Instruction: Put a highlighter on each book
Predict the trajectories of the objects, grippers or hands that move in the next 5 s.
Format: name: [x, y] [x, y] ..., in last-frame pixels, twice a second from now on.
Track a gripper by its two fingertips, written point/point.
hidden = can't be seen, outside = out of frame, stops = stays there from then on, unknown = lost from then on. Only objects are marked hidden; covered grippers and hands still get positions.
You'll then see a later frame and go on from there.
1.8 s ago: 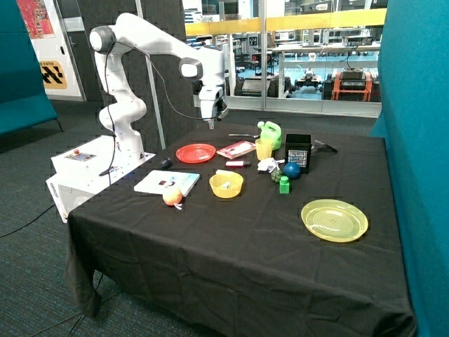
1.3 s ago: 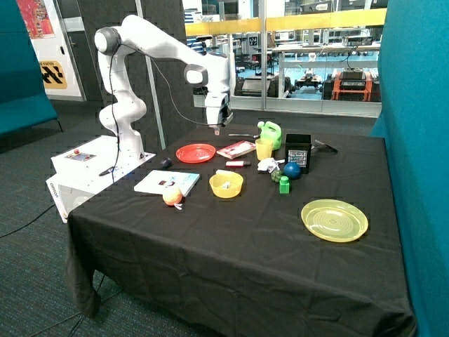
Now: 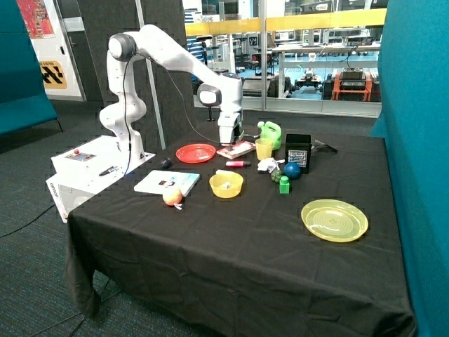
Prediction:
pink highlighter: [238, 164] [238, 164] [238, 164] [238, 164] [238, 164] [238, 164] [238, 164] [238, 164] [238, 163] [236, 160] [233, 148]
gripper: [231, 151]/[234, 146] [232, 156]/[235, 150] [235, 160]/[237, 155] [238, 163]/[240, 159] [241, 164]/[243, 160] [242, 165]/[244, 161] [243, 166]/[244, 162] [242, 167]/[244, 163] [242, 167]/[243, 164] [242, 163]/[243, 160] [241, 150]/[242, 147]

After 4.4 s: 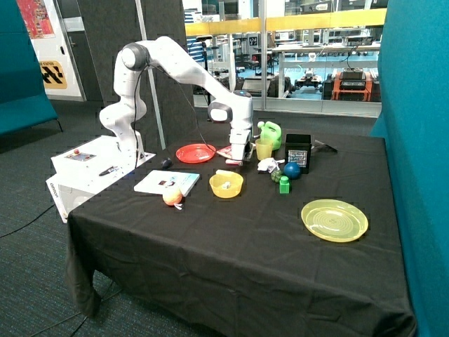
pink highlighter: [237, 162] [234, 150] [231, 140] [227, 136] [229, 136] [232, 138] [236, 140] [237, 143] stops
gripper: [242, 165]/[243, 162] [242, 152]/[242, 150] [235, 142]/[236, 139] [232, 138]/[232, 136] [233, 137]/[233, 135] [238, 140]/[238, 138] [241, 143]/[241, 141] [242, 144]/[242, 142] [242, 145]/[242, 142] [243, 143]/[242, 138] [240, 138]/[240, 134]

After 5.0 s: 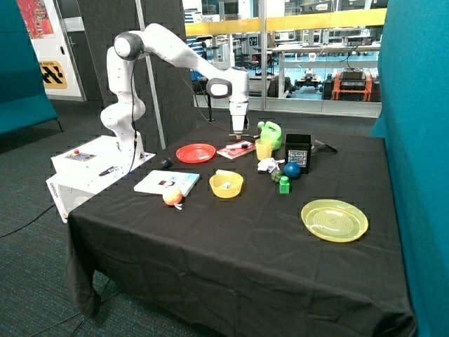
gripper: [240, 138]/[240, 134] [233, 139]/[235, 135] [229, 143]/[232, 139] [226, 149]/[230, 144] [223, 155]/[229, 150] [220, 161]/[227, 156] [218, 166]/[226, 161] [217, 171]/[224, 166] [218, 174]/[225, 169] [222, 175]/[228, 169] [224, 175]/[229, 170]

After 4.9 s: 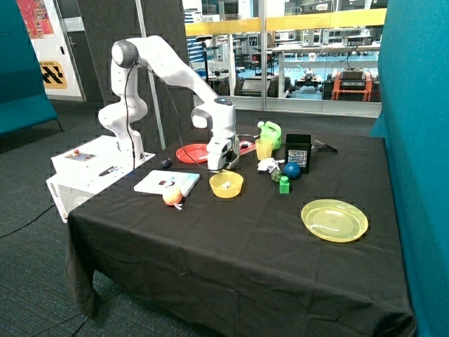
yellow highlighter: [229, 173] [230, 173] [231, 172] [231, 171] [230, 168] [229, 157] [222, 147] [205, 148] [188, 150] [174, 154] [169, 162]
gripper: [223, 175]/[229, 170] [225, 175]/[229, 171] [225, 174]/[229, 170] [225, 173]/[228, 170] [223, 170]/[226, 167] [224, 157]/[226, 155] [215, 148]/[218, 146] [198, 146]/[201, 144] [180, 149]/[183, 147] [164, 155]/[168, 153] [161, 163]/[166, 160]

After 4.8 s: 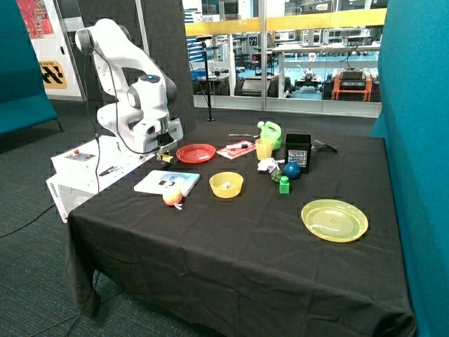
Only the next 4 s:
yellow highlighter: [167, 159] [171, 166] [175, 173] [177, 177] stops
gripper: [161, 159]/[166, 157] [163, 167]/[167, 165] [167, 174]/[172, 171] [169, 177]/[174, 174] [170, 177]/[175, 175] [167, 177]/[175, 172] [170, 167]/[179, 161] [182, 156]/[190, 150] [192, 149]/[195, 145]

